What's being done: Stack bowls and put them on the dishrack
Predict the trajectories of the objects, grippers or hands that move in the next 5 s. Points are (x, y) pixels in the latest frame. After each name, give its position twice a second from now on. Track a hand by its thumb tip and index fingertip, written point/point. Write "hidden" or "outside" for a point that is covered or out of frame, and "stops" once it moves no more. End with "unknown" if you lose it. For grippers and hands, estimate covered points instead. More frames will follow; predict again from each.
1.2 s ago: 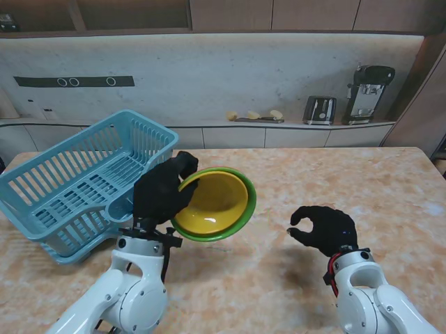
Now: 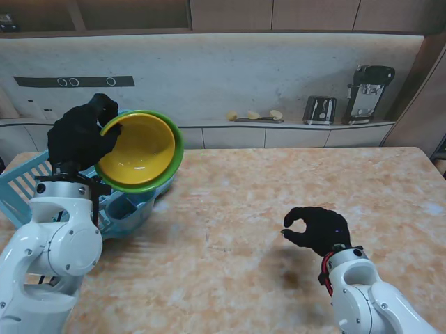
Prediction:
yellow bowl: (136, 149) (117, 145) (101, 144) (91, 147) (81, 149) (76, 156) (74, 162) (74, 171) (75, 178) (73, 182) (69, 188)
green bowl: (138, 152) (119, 147) (103, 147) (94, 149) (84, 151) (80, 158) (78, 165) (78, 174) (79, 181) (78, 186) (75, 193)
left hand: (121, 126)/(107, 125) (102, 122)/(88, 120) (87, 122)/(74, 119) (78, 126)/(66, 123) (67, 129)/(56, 126) (63, 137)/(53, 133) (60, 143)/(53, 139) (63, 152)/(57, 147) (64, 159)/(60, 154) (63, 166)/(58, 161) (62, 173)/(57, 168)
right hand: (281, 232)/(286, 225) (279, 233)/(284, 226) (276, 233)/(281, 226) (273, 234)/(278, 227) (272, 235)/(277, 229) (271, 235)/(276, 230) (271, 235)/(276, 230) (270, 236)/(274, 231) stops

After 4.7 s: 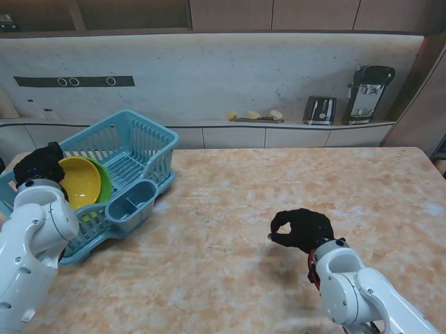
yellow bowl: (71, 184) (68, 190) (64, 192) (57, 195) stops
green bowl: (77, 189) (75, 196) (74, 200) (59, 198) stops
left hand: (62, 168)/(57, 164) (61, 176)/(57, 170) (62, 176)/(58, 170) (67, 171)/(59, 161) (71, 164)/(67, 154) (89, 161)/(86, 150) (127, 170)/(124, 159) (166, 181)/(163, 170) (198, 199)/(195, 187) (213, 210)/(209, 200) (216, 214)/(213, 204)

